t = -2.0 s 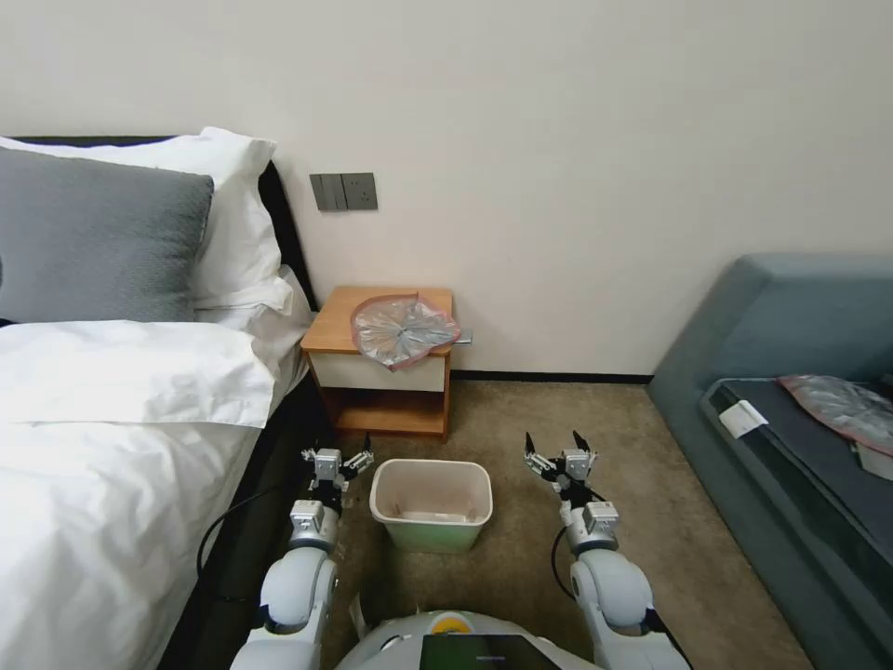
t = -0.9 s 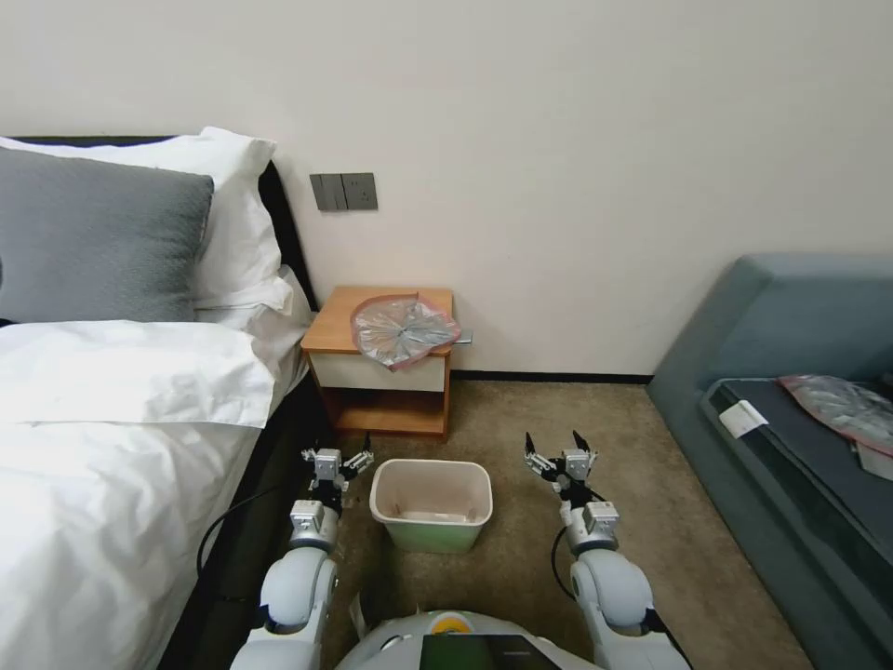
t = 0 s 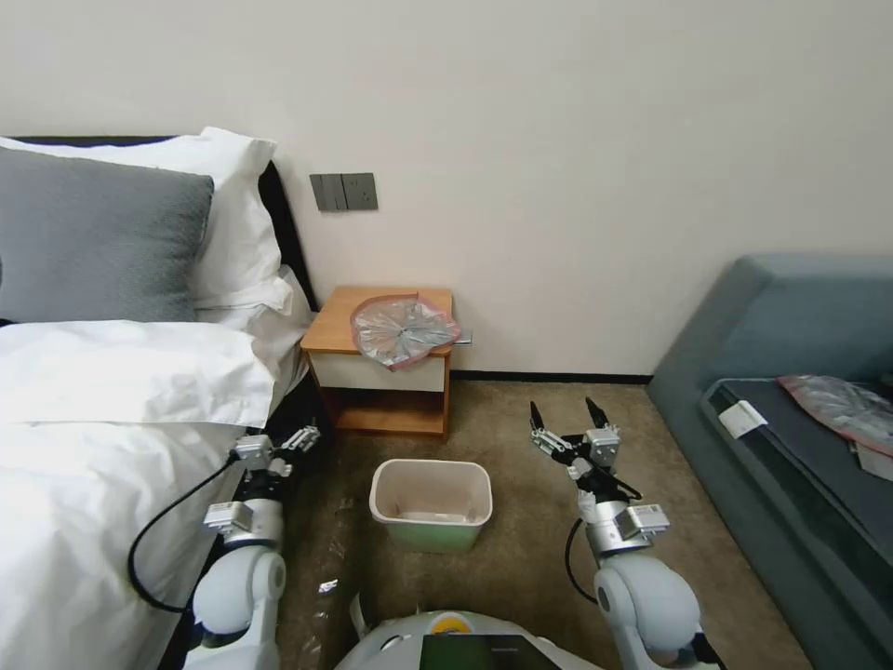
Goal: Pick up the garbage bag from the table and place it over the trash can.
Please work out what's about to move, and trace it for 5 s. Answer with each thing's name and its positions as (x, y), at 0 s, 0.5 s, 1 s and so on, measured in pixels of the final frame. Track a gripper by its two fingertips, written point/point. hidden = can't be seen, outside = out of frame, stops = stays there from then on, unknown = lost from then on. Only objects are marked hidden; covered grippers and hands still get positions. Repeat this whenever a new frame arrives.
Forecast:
gray garbage bag with red rim: (406, 331) (406, 331) (406, 331) (406, 331) (405, 331) (404, 330) (403, 330) (400, 338) (396, 360) (391, 398) (386, 466)
robot's left gripper: (256, 409)/(306, 402) (302, 419)/(346, 414) (305, 417)/(349, 413) (308, 420)/(351, 416) (305, 418)/(350, 413) (306, 419)/(351, 414) (310, 419)/(354, 414) (307, 418)/(352, 412) (284, 417)/(330, 408) (264, 412)/(310, 400) (273, 412)/(319, 401)
robot's right gripper: (586, 400)/(532, 404) (583, 378)/(531, 389) (548, 335)/(511, 363) (506, 321)/(482, 353) (481, 318)/(467, 351) (470, 325)/(462, 348) (465, 331)/(463, 336) (461, 335)/(460, 335) (464, 336)/(464, 336) (457, 384)/(457, 385) (443, 439)/(443, 439)

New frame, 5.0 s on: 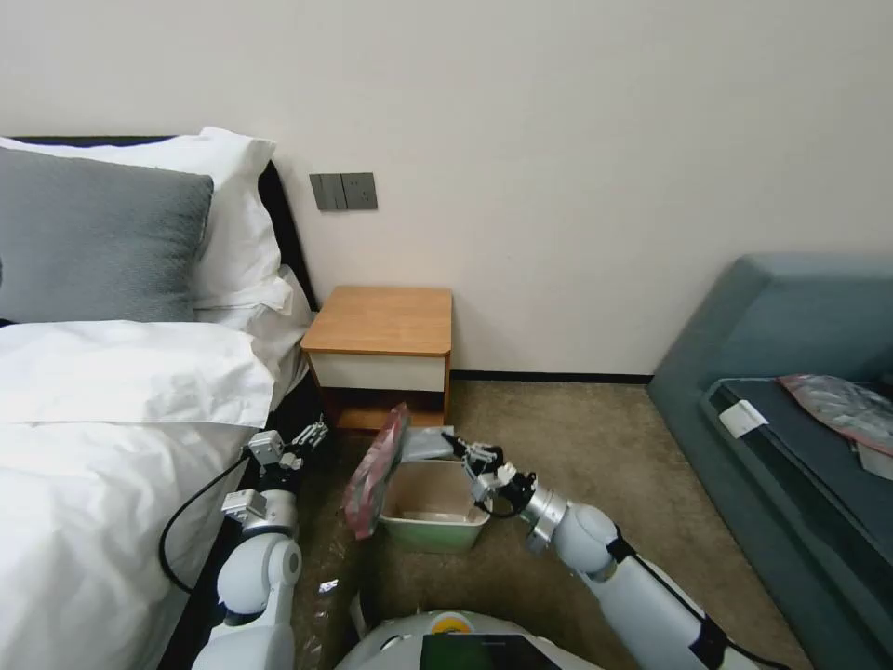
gray garbage bag with red rim: (386, 466) (382, 490) (389, 497) (392, 496) (395, 496) (393, 496) (395, 498) stops
robot's left gripper: (273, 412)/(319, 401) (281, 412)/(326, 402) (291, 412)/(336, 403) (315, 406)/(359, 403) (382, 446)/(425, 452) (357, 473)/(399, 469) (356, 488)/(394, 477) (357, 478)/(393, 464) (353, 492)/(389, 479) (357, 490)/(391, 477) (347, 491)/(382, 478)
robot's right gripper: (443, 439)/(443, 439) (451, 460)/(451, 461) (469, 466)/(462, 488) (504, 435)/(487, 477) (509, 422)/(483, 462) (513, 423)/(485, 463) stops

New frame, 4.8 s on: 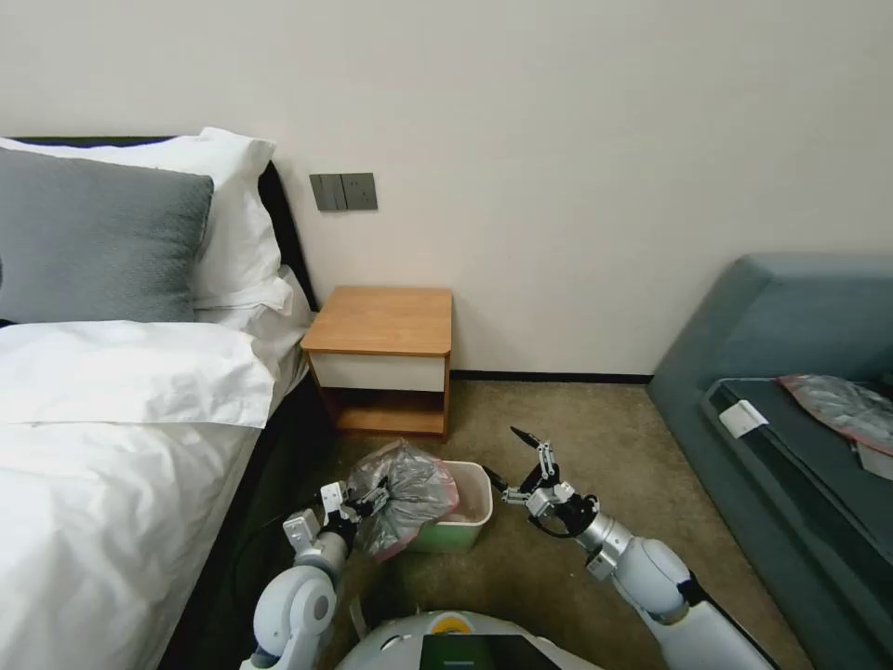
gray garbage bag with red rim: (400, 497) (404, 497) (407, 498) (405, 500) (402, 503) (399, 494) (396, 481) (393, 469) stops
green and white trash can: (431, 504) (431, 504) (431, 504) (430, 505) (430, 506) (429, 492) (428, 473) (427, 455) stops
robot's left gripper: (351, 490)/(386, 477) (351, 492)/(386, 480) (360, 486)/(395, 474) (351, 492)/(387, 479) (362, 494)/(384, 486) (373, 491)/(376, 490) (371, 460)/(373, 459) (371, 448)/(374, 448) stops
robot's right gripper: (512, 430)/(484, 469) (512, 430)/(484, 469) (511, 427)/(483, 467) (509, 429)/(481, 468) (509, 429)/(481, 468) (509, 427)/(480, 466) (482, 404)/(446, 449) (450, 402)/(426, 450) (431, 402)/(414, 444) (420, 415)/(414, 433) (415, 427)/(415, 427)

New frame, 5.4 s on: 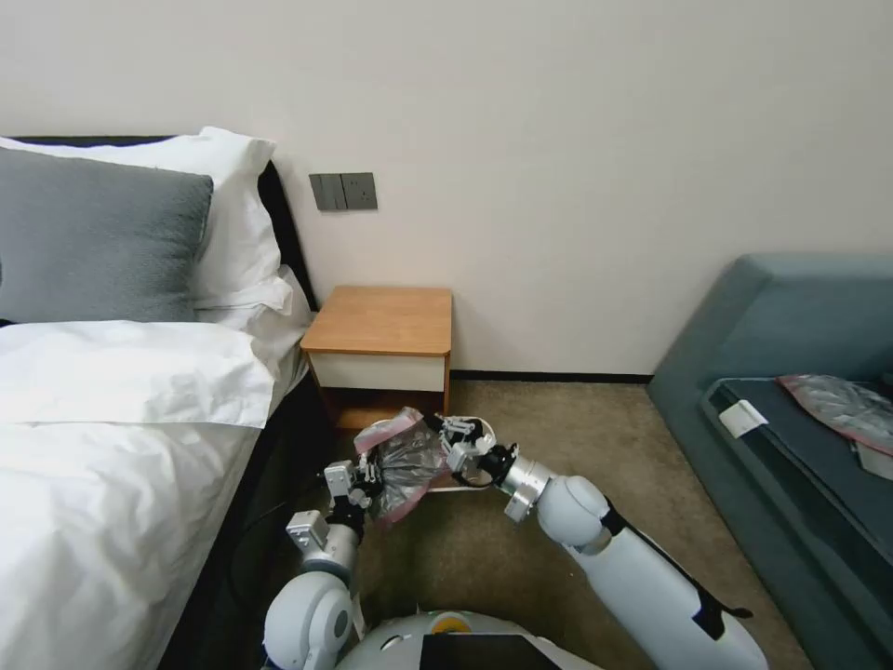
gray garbage bag with red rim: (402, 463) (412, 458) (402, 455) (396, 441) (384, 430) (382, 429) (392, 429) (402, 429) (403, 428) (401, 424) (398, 421)
green and white trash can: (431, 455) (433, 465) (420, 456) (414, 445) (403, 430) (402, 430) (411, 432) (421, 433) (422, 432) (421, 429) (418, 424)
robot's left gripper: (374, 446)/(376, 445) (379, 441)/(381, 441) (373, 430)/(376, 430) (357, 422)/(359, 422) (345, 423)/(347, 423) (343, 424)/(345, 424) (353, 420)/(355, 419) (359, 414)/(361, 414) (363, 414)/(365, 414) (361, 412)/(363, 412) (357, 409)/(359, 409)
robot's right gripper: (420, 413)/(420, 413) (435, 394)/(435, 394) (453, 400)/(452, 401) (483, 398)/(483, 398) (458, 387)/(448, 400) (438, 410)/(433, 450) (439, 409)/(441, 456) (436, 413)/(439, 460) (422, 420)/(425, 451) (423, 441)/(424, 443) (426, 443)/(426, 443)

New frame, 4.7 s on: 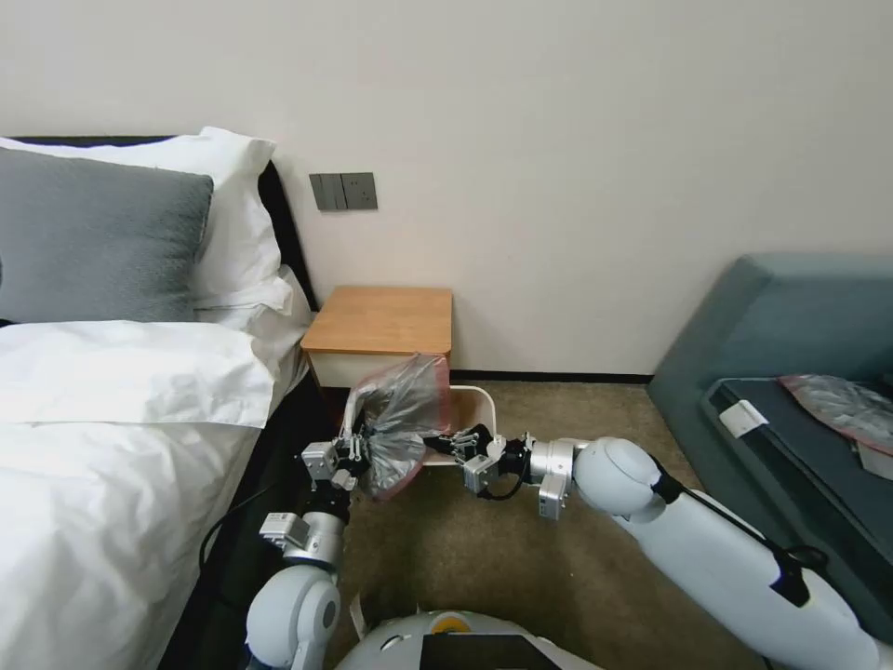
gray garbage bag with red rim: (400, 423) (398, 420) (400, 422) (404, 421) (400, 421) (399, 422) (401, 424) (393, 428) (396, 447) (411, 474) (413, 474)
green and white trash can: (420, 427) (418, 423) (421, 426) (424, 425) (417, 422) (410, 416) (402, 407) (387, 406) (388, 425) (406, 453) (411, 453)
robot's left gripper: (359, 410)/(361, 410) (356, 408)/(358, 407) (362, 408)/(364, 408) (365, 407)/(367, 407) (358, 408)/(361, 408) (349, 405)/(351, 405) (337, 402)/(339, 402) (330, 406)/(332, 406) (313, 414)/(315, 413) (352, 450)/(354, 449) (356, 443)/(358, 442)
robot's right gripper: (426, 443)/(426, 443) (429, 434)/(430, 444) (426, 420)/(433, 457) (422, 438)/(424, 448) (425, 442)/(425, 443) (435, 462)/(435, 462) (454, 475)/(454, 475) (462, 461)/(463, 467) (451, 431)/(442, 479) (492, 411)/(447, 450) (502, 395)/(451, 433)

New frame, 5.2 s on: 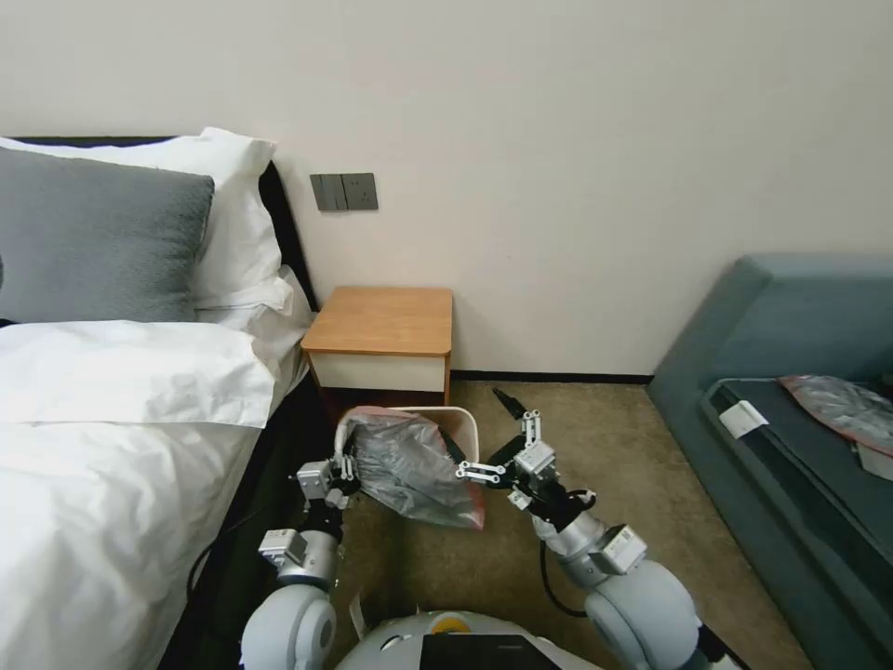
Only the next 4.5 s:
gray garbage bag with red rim: (409, 468) (403, 461) (406, 461) (408, 460) (409, 459) (412, 458) (417, 455) (420, 452) (423, 446) (425, 440)
robot's left gripper: (349, 433)/(351, 432) (344, 424)/(346, 424) (346, 422)/(348, 422) (350, 421)/(352, 421) (351, 421)/(353, 421) (350, 419)/(352, 419) (348, 421)/(351, 421) (351, 422)/(353, 422) (360, 413)/(362, 413) (357, 410)/(359, 410)
robot's right gripper: (493, 392)/(440, 430) (470, 407)/(423, 439) (468, 424)/(427, 446) (460, 420)/(422, 439) (443, 427)/(418, 440) (434, 431)/(429, 433) (436, 423)/(436, 423) (459, 397)/(459, 397) (483, 385)/(483, 385) (492, 379)/(475, 390)

